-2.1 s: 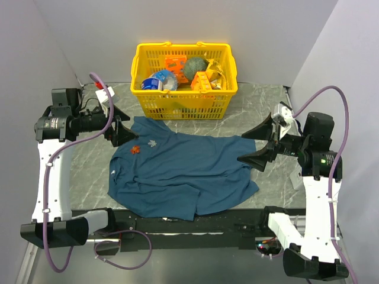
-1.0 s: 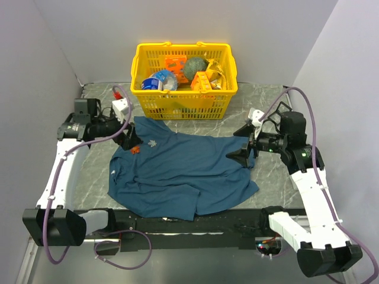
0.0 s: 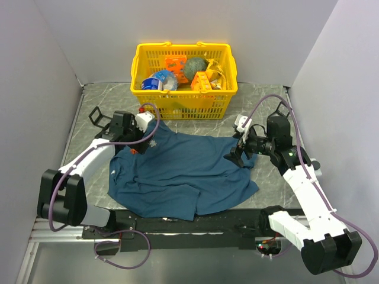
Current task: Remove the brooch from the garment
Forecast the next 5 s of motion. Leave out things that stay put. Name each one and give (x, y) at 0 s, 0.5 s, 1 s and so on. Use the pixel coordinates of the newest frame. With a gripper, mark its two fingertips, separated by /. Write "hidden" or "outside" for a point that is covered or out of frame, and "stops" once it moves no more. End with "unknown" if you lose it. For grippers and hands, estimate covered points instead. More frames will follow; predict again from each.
robot's left gripper: (132, 135)/(147, 146) (129, 139)/(143, 149) (130, 147)/(142, 155) (131, 145)/(141, 151) (132, 145)/(141, 149) (134, 145)/(139, 148) (134, 145)/(139, 148) (135, 145)/(140, 148) (139, 141)/(140, 142) (131, 144)/(142, 150) (132, 148)/(141, 154)

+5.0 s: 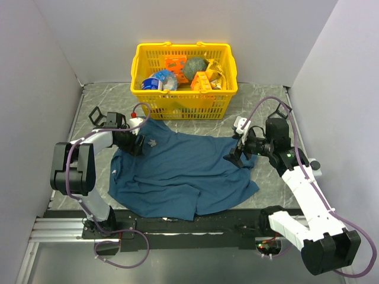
blue garment: (181, 171) (181, 171) (181, 171) (182, 172) (184, 172) (185, 174) (187, 175) (190, 176) stops
red-orange leaf brooch: hidden hidden hidden hidden (152, 146) (155, 147) (158, 145) (161, 142) (162, 144) (162, 149) (162, 153)
silver leaf brooch: (152, 143) (152, 143) (153, 143) (155, 145) (159, 147) (161, 149) (165, 148) (169, 146) (170, 147) (171, 151) hidden
robot's left gripper: (132, 148)/(141, 154) (134, 147)/(141, 151) (137, 148)/(143, 151) (141, 145)/(146, 148) (149, 147)/(152, 151) (153, 148)/(154, 152) (157, 142)/(158, 148) (161, 140)/(162, 148) (163, 140)/(164, 148) (163, 145)/(163, 154) (163, 150)/(162, 158)
robot's right gripper: (223, 156)/(232, 138) (223, 156)/(232, 138) (223, 156)/(232, 138) (212, 163)/(217, 142) (190, 153)/(193, 133) (180, 152)/(183, 133) (175, 147)/(179, 132) (177, 147)/(180, 131) (172, 143)/(176, 132) (179, 142)/(181, 125) (177, 152)/(174, 136)

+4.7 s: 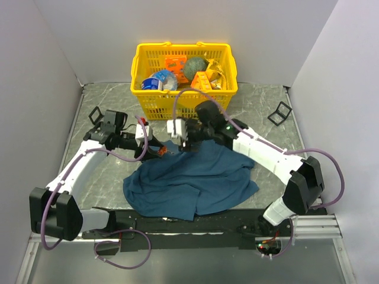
red-orange leaf brooch: (162, 151) (162, 155) hidden hidden hidden hidden (179, 166) (177, 166) (175, 165) hidden hidden
robot's left gripper: (163, 147)/(162, 156) (163, 152)/(162, 161) (164, 153)/(162, 160) (164, 154)/(162, 161) (164, 154)/(162, 162) (165, 154)/(162, 162) (165, 149)/(163, 162) (183, 149)/(184, 158) (184, 159)/(186, 165) (180, 164)/(181, 168) (180, 165)/(181, 170)
robot's right gripper: (180, 148)/(179, 131) (176, 149)/(173, 137) (170, 154)/(167, 145) (171, 157)/(168, 149) (168, 159)/(166, 153) (167, 156)/(166, 154) (173, 153)/(172, 150) (222, 150)/(225, 137) (231, 157)/(237, 144) stops

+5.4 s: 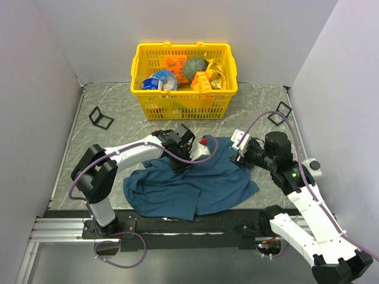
red-orange leaf brooch: hidden hidden hidden hidden hidden (180, 148) (187, 153) (188, 154) (188, 154) (187, 153) (187, 150)
robot's left gripper: (180, 166)/(182, 172) (179, 164)/(180, 167) (179, 163)/(179, 164) (175, 159)/(176, 159) (173, 147)/(173, 147) (179, 147)/(179, 147) (185, 151)/(185, 151) (185, 151)/(185, 151) (185, 150)/(185, 150) stops
robot's right gripper: (229, 157)/(236, 144) (229, 157)/(237, 143) (228, 159)/(236, 142) (222, 156)/(232, 135) (212, 147)/(220, 127) (202, 151)/(204, 131) (199, 151)/(201, 136) (194, 154)/(194, 144) (189, 155)/(188, 149) stops

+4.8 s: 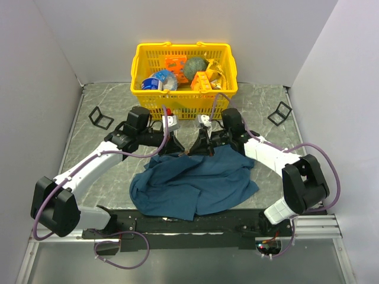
red-orange leaf brooch: (187, 153) (188, 146) (191, 144) (194, 154) (194, 156) (194, 156) (195, 155) (195, 154) (196, 152) (197, 148) (198, 146)
robot's left gripper: (184, 150)/(184, 150) (179, 141)/(182, 153) (171, 135)/(178, 149) (179, 136)/(184, 152) (186, 136)/(189, 151) (189, 146)/(190, 157) (191, 149)/(191, 152) (192, 150)/(192, 150) (192, 148)/(192, 148) (194, 144)/(194, 144) (195, 141)/(195, 141)
robot's right gripper: (187, 154)/(187, 154) (191, 146)/(191, 146) (195, 144)/(195, 144) (200, 155)/(200, 155) (197, 157)/(197, 157) (197, 155)/(197, 155) (196, 155)/(196, 155) (197, 154)/(198, 151) (205, 149)/(206, 138) (196, 144)/(198, 136) (195, 160)/(194, 152)

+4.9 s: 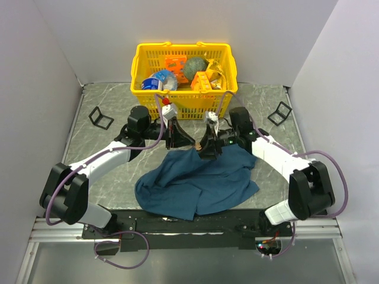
robot's right gripper: (195, 158)/(195, 150) (195, 160)/(194, 151) (203, 151)/(204, 142) (195, 147)/(197, 139) (194, 150)/(195, 142) (194, 144)/(194, 143) (197, 145)/(197, 145) (198, 146)/(198, 146) (199, 147)/(199, 147) (201, 143)/(201, 143) (201, 143)/(201, 143)

